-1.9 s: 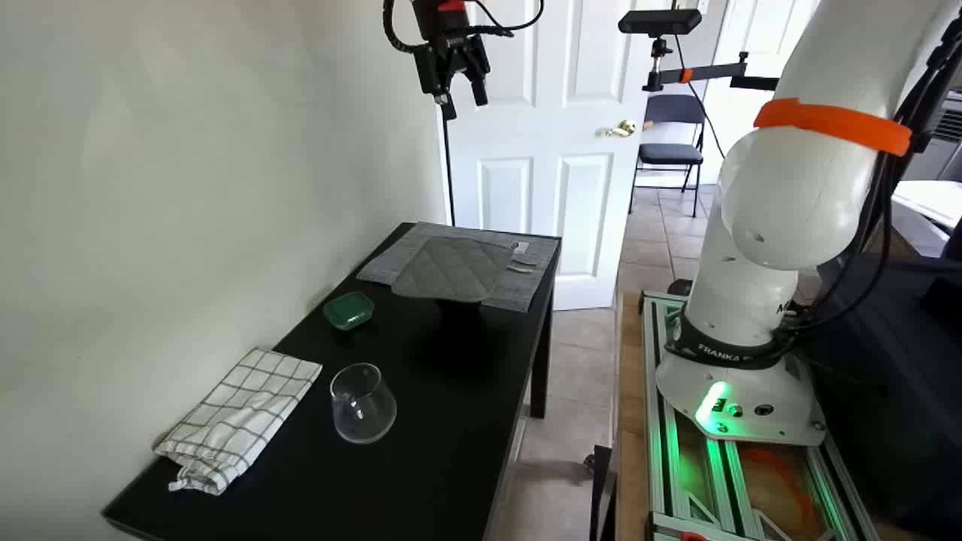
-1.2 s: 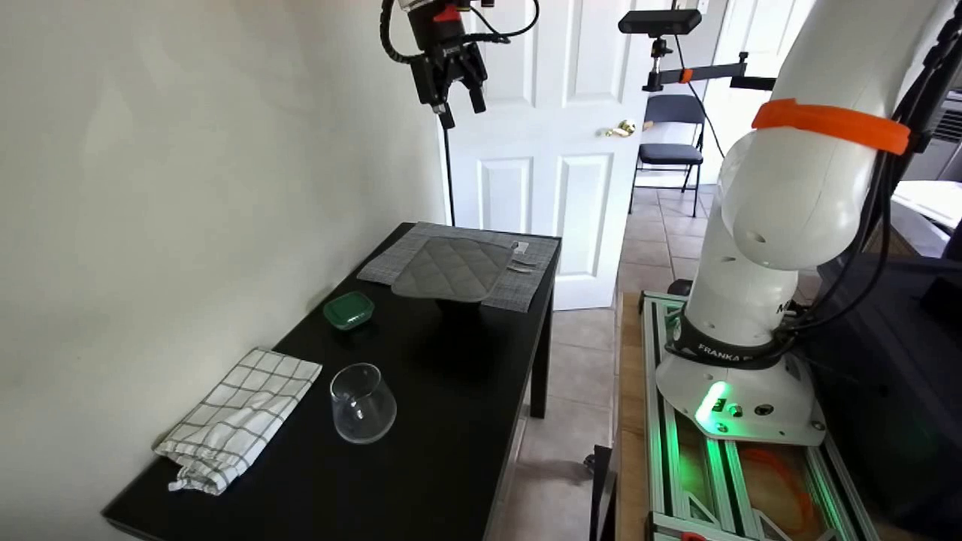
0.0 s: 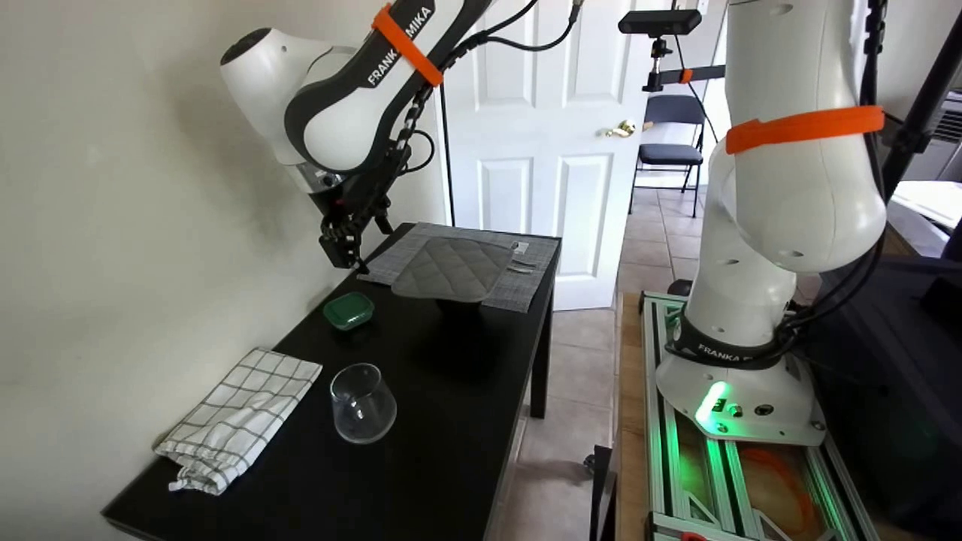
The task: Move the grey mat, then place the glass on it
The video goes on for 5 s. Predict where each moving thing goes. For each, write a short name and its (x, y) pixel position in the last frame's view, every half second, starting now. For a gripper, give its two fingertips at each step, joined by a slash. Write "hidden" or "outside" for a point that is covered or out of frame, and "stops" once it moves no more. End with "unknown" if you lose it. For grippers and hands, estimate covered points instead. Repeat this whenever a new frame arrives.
grey quilted mat: (452, 269) (452, 269) (452, 269) (452, 269) (452, 269) (453, 267) (457, 262) (462, 260) (466, 257) (457, 263) (435, 278)
gripper: (387, 232)/(366, 269) (402, 262)/(386, 302) (436, 271)/(423, 310) (442, 270)/(429, 310) (444, 272)/(433, 305) (440, 281)/(437, 291) (444, 269)/(442, 273) (454, 232)/(453, 237) (451, 237)/(450, 242) (427, 253)/(425, 258) (409, 264)/(407, 268)

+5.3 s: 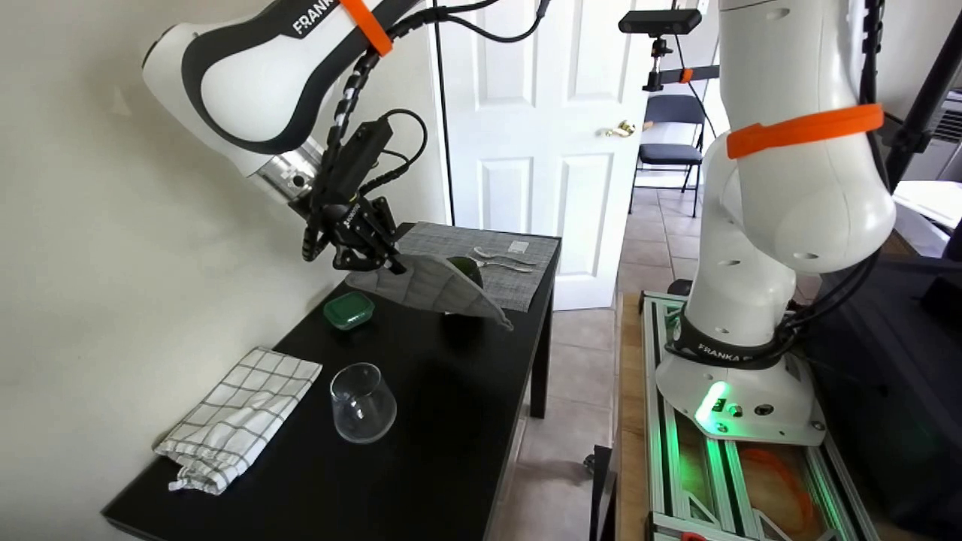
grey quilted mat: (425, 286) (419, 300) (409, 313) (411, 325) (418, 341) (418, 353) stops
gripper: (404, 264)/(402, 269) (403, 285)/(401, 289) (386, 301)/(385, 306) (390, 311)/(389, 316) (392, 303)/(387, 328) (380, 294)/(369, 339) (351, 307)/(337, 351) (359, 328)/(347, 372) (375, 333)/(366, 375) (376, 340)/(366, 382) (377, 358)/(372, 380)

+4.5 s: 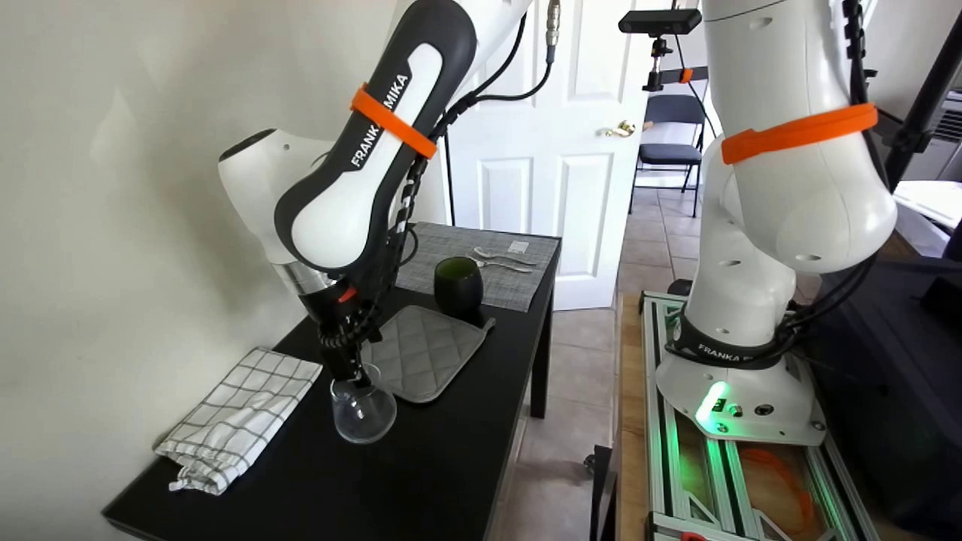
clear stemless glass: (362, 403) (365, 401) (368, 400) (368, 394) (371, 363) (389, 334) (417, 324) (422, 320) (423, 320) (415, 322) (410, 325)
gripper: (376, 340)/(366, 381) (377, 357)/(372, 380) (376, 369)/(375, 371) (376, 367)/(375, 369) (369, 332)/(368, 334) (407, 304)/(406, 306) (424, 297)/(424, 299) (431, 295)/(430, 297) (431, 293)/(430, 295) (424, 297)/(423, 299) (420, 298)/(419, 300)

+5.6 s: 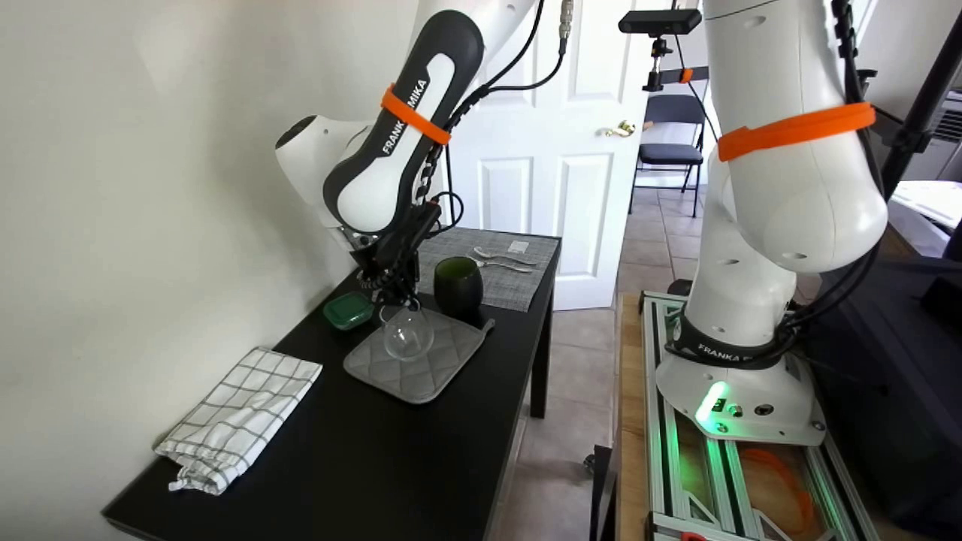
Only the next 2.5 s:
gripper: (417, 305)/(416, 307) (411, 310)/(410, 311) (412, 302)/(400, 321) (401, 274)/(376, 309) (391, 251)/(361, 285) (389, 225)/(355, 257)

